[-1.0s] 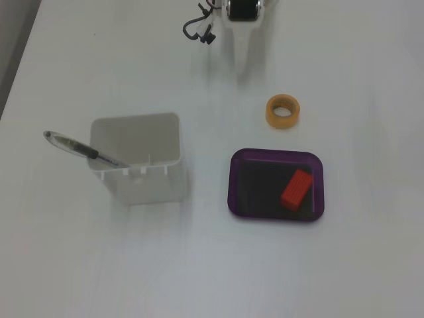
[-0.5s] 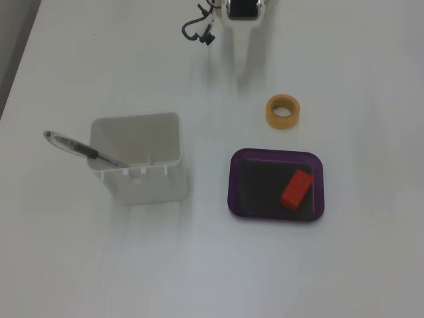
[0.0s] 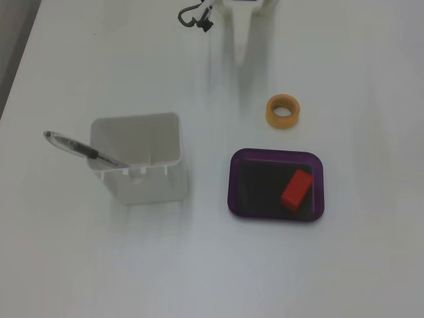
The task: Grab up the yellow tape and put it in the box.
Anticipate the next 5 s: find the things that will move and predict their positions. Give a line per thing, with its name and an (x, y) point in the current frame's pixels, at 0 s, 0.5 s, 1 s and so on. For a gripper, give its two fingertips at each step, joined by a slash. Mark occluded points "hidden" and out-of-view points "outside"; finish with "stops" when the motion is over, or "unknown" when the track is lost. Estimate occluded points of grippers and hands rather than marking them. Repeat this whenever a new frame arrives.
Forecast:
yellow tape roll: (283, 111) (283, 111) (283, 111) (283, 111) (282, 110) (287, 101) (289, 108) (261, 147) (258, 171) (258, 179) (258, 179)
gripper: (239, 60)/(240, 60) (264, 59)/(270, 66) (271, 79)/(276, 89) (274, 90)/(279, 98) (273, 91)/(278, 100) (280, 92)/(280, 93) (280, 100)/(280, 100) (261, 146)/(262, 146) (260, 160)/(260, 160) (262, 156)/(265, 167) (267, 32)/(271, 35)

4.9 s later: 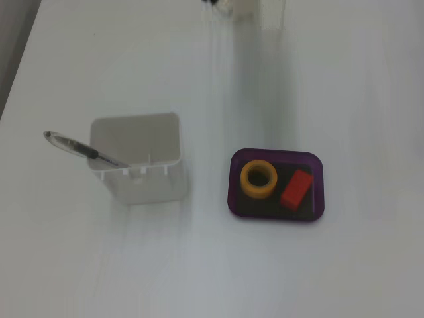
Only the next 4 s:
gripper: (267, 65)/(271, 70) outside (254, 34)/(256, 33) (254, 67)/(253, 70) stops

